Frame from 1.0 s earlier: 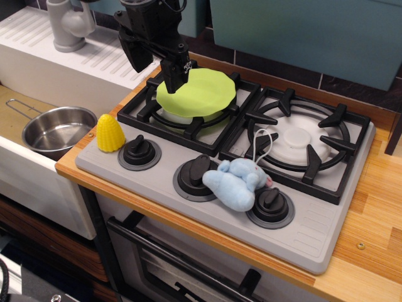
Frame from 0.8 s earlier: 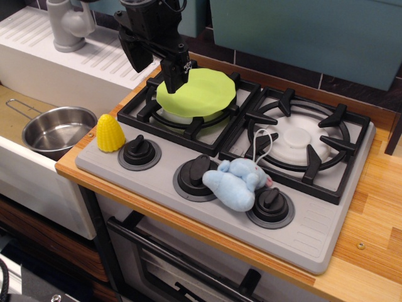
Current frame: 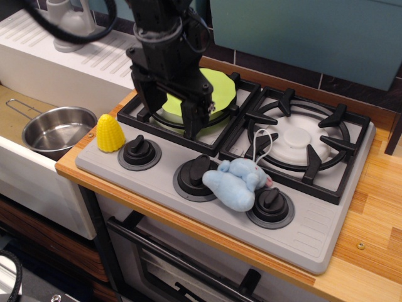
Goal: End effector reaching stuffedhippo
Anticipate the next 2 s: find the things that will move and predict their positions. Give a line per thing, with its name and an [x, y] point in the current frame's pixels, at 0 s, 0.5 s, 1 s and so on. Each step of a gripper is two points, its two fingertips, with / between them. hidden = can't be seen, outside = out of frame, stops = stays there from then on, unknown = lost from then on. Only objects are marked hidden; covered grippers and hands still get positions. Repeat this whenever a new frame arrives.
black robot gripper: [153, 113]/[190, 138] [164, 136]/[209, 160] [197, 157]/[247, 184] [213, 171]/[259, 196] [214, 176]/[261, 200]

